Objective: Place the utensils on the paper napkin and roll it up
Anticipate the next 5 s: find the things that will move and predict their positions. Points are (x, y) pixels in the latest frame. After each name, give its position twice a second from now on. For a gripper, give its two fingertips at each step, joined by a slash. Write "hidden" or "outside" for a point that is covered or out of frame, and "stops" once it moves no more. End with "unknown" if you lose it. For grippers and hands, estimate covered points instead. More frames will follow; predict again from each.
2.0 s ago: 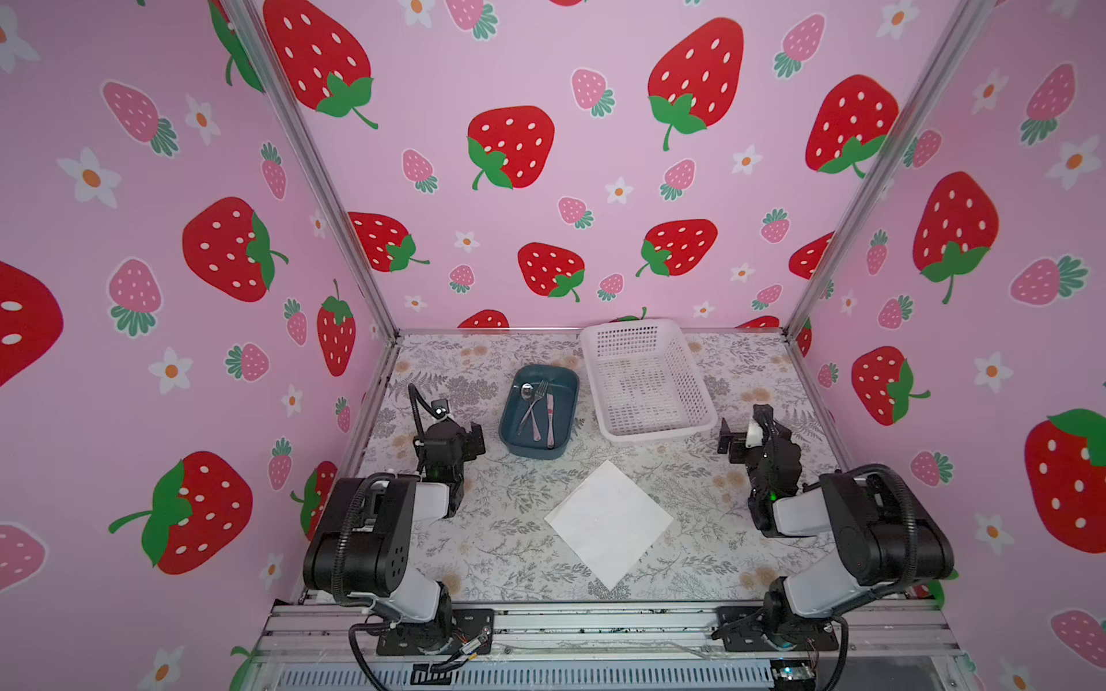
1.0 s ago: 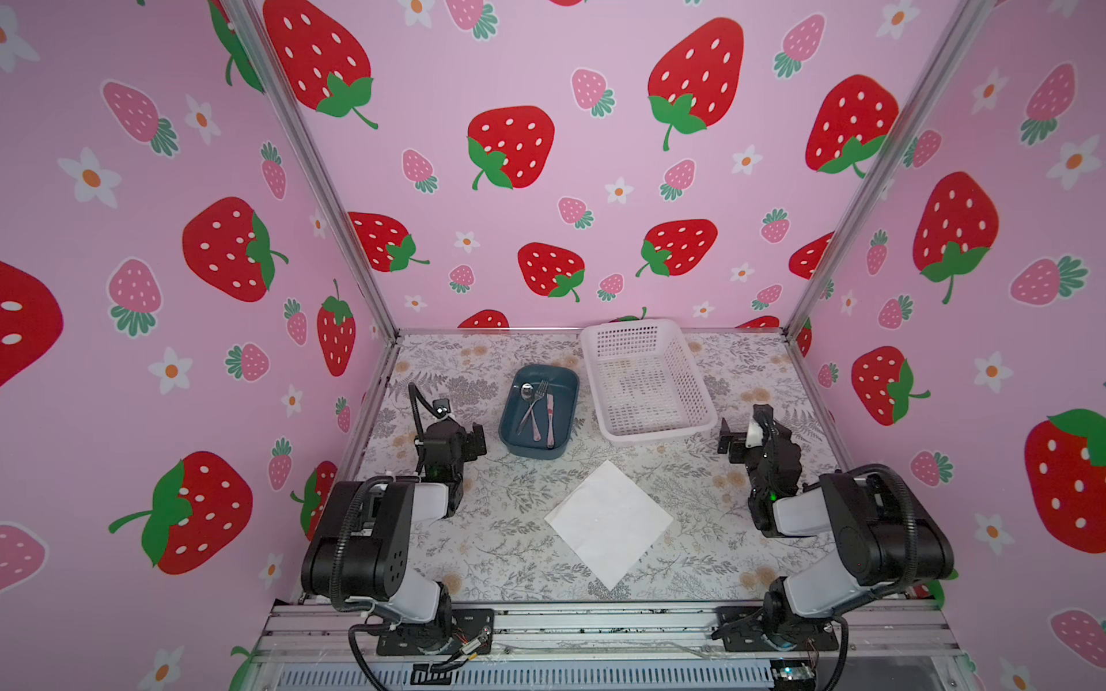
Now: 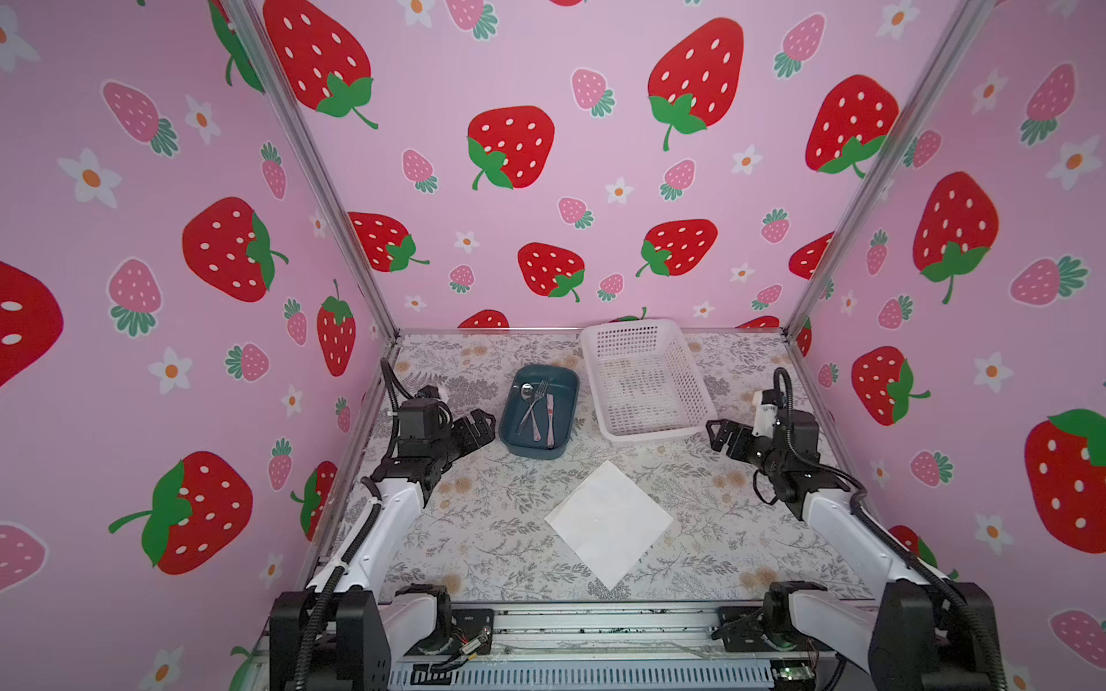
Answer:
white plastic basket: (645, 380) (645, 380) (650, 378) (676, 375) (683, 375) (690, 375) stops
white paper napkin: (608, 523) (608, 523) (608, 523) (608, 523) (608, 523) (608, 523) (612, 515) (619, 489) stops
robot's left gripper: (459, 437)/(492, 419) (481, 455)/(512, 438) (492, 453)/(525, 440) (516, 438)/(550, 432) (503, 431)/(535, 425) (487, 434)/(520, 425) (484, 440)/(517, 431) (491, 440)/(523, 431) (515, 430)/(535, 425) (537, 416)/(551, 415) (541, 421)/(554, 421)
robot's right gripper: (707, 422)/(739, 433) (635, 430)/(665, 430) (665, 384)/(698, 391) (693, 370)/(726, 382) (661, 375)/(692, 377) (597, 498)/(615, 491) (601, 481)/(618, 479) (608, 453)/(625, 452) (606, 438)/(627, 435) (610, 433)/(633, 429) (608, 434)/(635, 430)

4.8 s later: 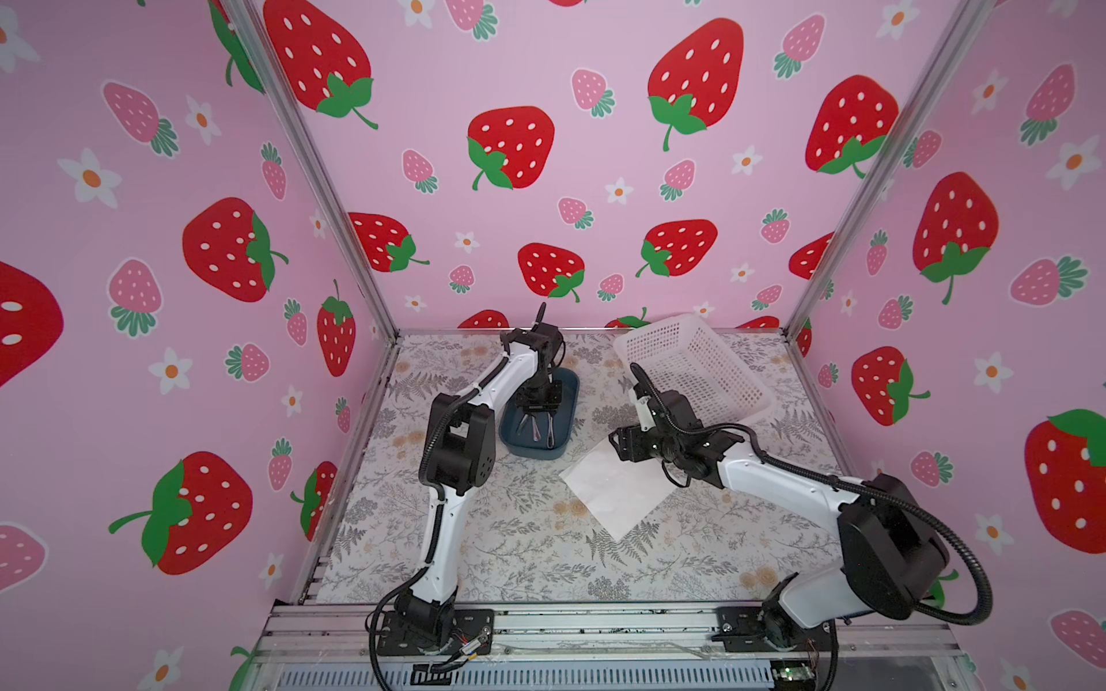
metal knife: (550, 420) (550, 420) (550, 420) (550, 420) (550, 420) (548, 420) (549, 416) (551, 411) (561, 415) (595, 446) (596, 451)
robot's left gripper: (541, 417)/(554, 416) (541, 425)/(553, 425) (547, 427)/(555, 427) (548, 429)/(553, 429) (550, 430)/(552, 430) (550, 425)/(553, 425) (548, 421)/(551, 421) (546, 420)/(549, 420) (561, 412)/(563, 412) (601, 437)/(602, 437) (598, 447)/(606, 447)
robot's right gripper: (610, 433)/(635, 430) (605, 436)/(631, 432) (603, 438)/(630, 435) (602, 440)/(630, 436) (598, 445)/(626, 441) (592, 437)/(619, 434) (584, 433)/(610, 430) (595, 428)/(621, 428) (612, 421)/(638, 424) (634, 431)/(660, 436) (638, 440)/(665, 446)

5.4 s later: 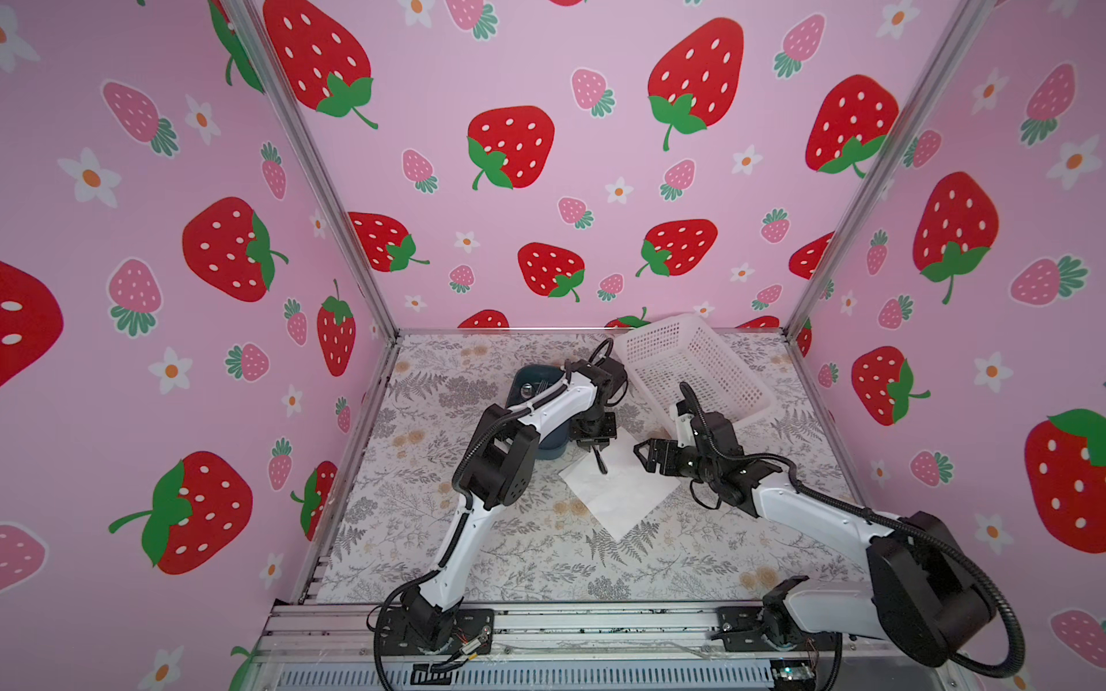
metal knife: (596, 451) (596, 451) (594, 449) (617, 453) (629, 460) stops
robot's left gripper: (592, 450)/(601, 450) (593, 450)/(599, 450) (595, 447)/(597, 447) (618, 452)/(620, 451) (630, 460)/(632, 460) (628, 465)/(630, 465) stops

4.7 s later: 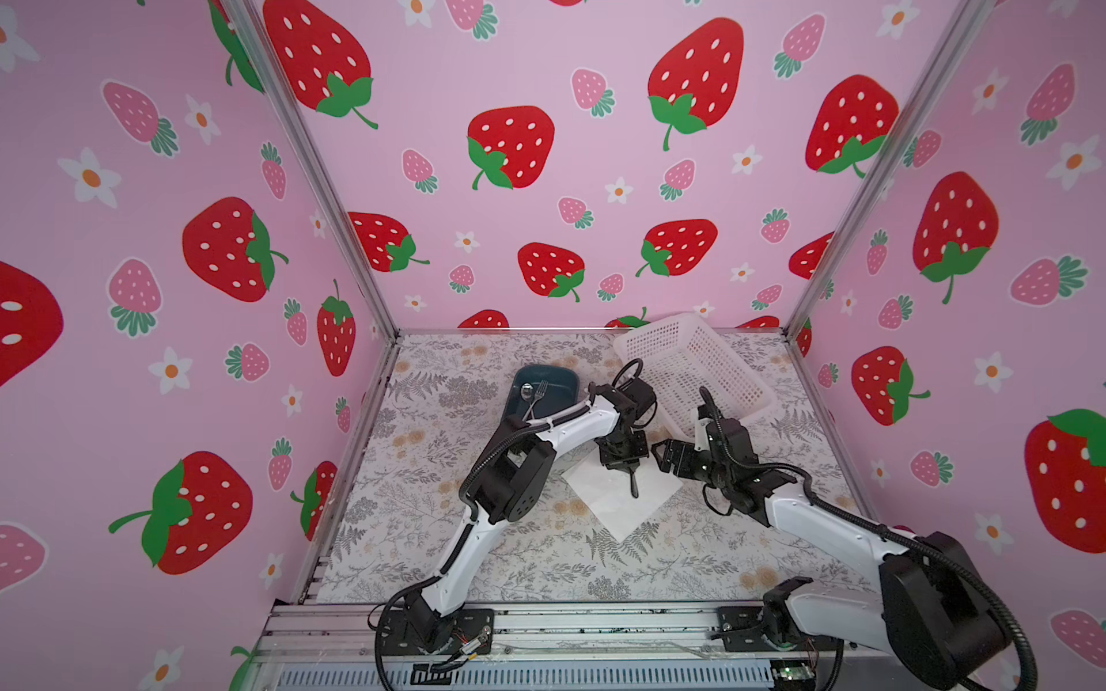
robot's left gripper: (631, 471)/(635, 471) (631, 471)/(636, 470) (623, 440)/(639, 438) (589, 420)/(615, 421) (537, 415)/(582, 416) (497, 421)/(535, 410) (514, 425)/(536, 420) (521, 416)/(540, 415) stops
robot's right gripper: (653, 445)/(680, 453) (653, 445)/(681, 453) (658, 435)/(687, 443) (666, 433)/(694, 444) (651, 439)/(674, 449) (600, 441)/(629, 442) (587, 439)/(618, 436) stops

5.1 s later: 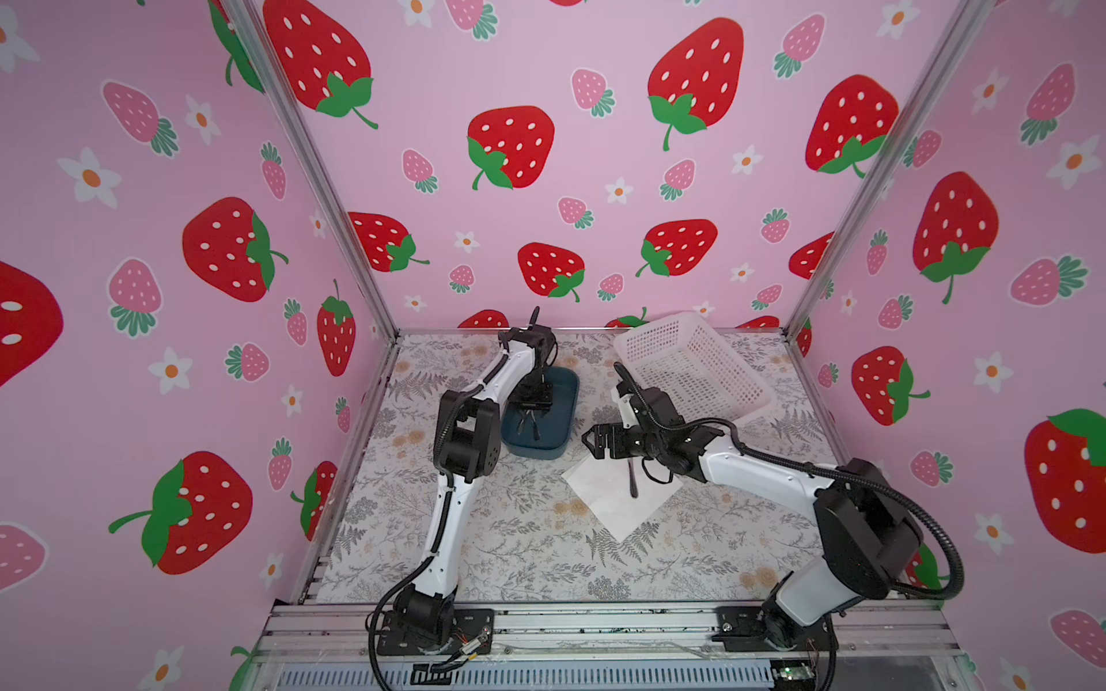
metal fork: (531, 408) (531, 409) (536, 410) (541, 411) (542, 412) (541, 413) (543, 413) (543, 413) (543, 412) (546, 404) (584, 428)
robot's left gripper: (527, 415)/(543, 416) (530, 416)/(541, 416) (537, 420)/(540, 420) (540, 419)/(552, 419) (537, 411)/(548, 411) (541, 414)/(550, 414) (542, 420)/(549, 420) (542, 419)/(547, 420) (545, 417)/(547, 417) (548, 400)/(550, 400) (587, 421)/(589, 421)
robot's right gripper: (583, 434)/(615, 434) (583, 436)/(615, 436) (585, 439)/(617, 439) (587, 441)/(619, 442) (588, 441)/(619, 441) (588, 441)/(620, 442) (589, 441)/(621, 442) (590, 442)/(622, 443) (591, 441)/(624, 442) (608, 431)/(641, 435) (641, 425)/(675, 437)

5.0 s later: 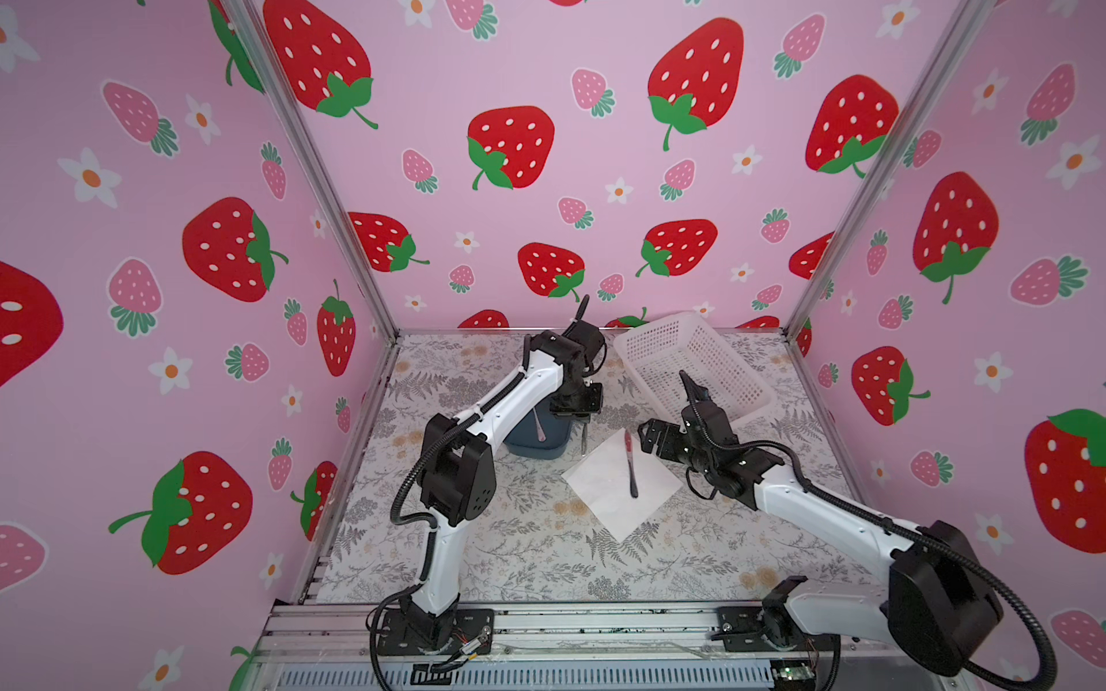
metal fork: (584, 428) (613, 466) (615, 475) stops
robot's left gripper: (587, 421)/(589, 421) (616, 461)/(618, 461) (617, 472)/(620, 472) (623, 469)/(626, 469) (624, 470)/(626, 470) (624, 468)/(627, 467) (624, 464)/(627, 463) (604, 431)/(612, 430) (549, 423)/(561, 421) (531, 422)/(542, 419) (532, 412)/(540, 411)
robot's right gripper: (641, 425)/(675, 437) (652, 436)/(684, 451) (653, 447)/(682, 463) (649, 448)/(678, 465) (649, 449)/(677, 466) (649, 449)/(677, 466) (647, 448)/(676, 464) (642, 435)/(669, 446) (607, 430)/(634, 430) (577, 438)/(607, 432) (574, 443)/(606, 437)

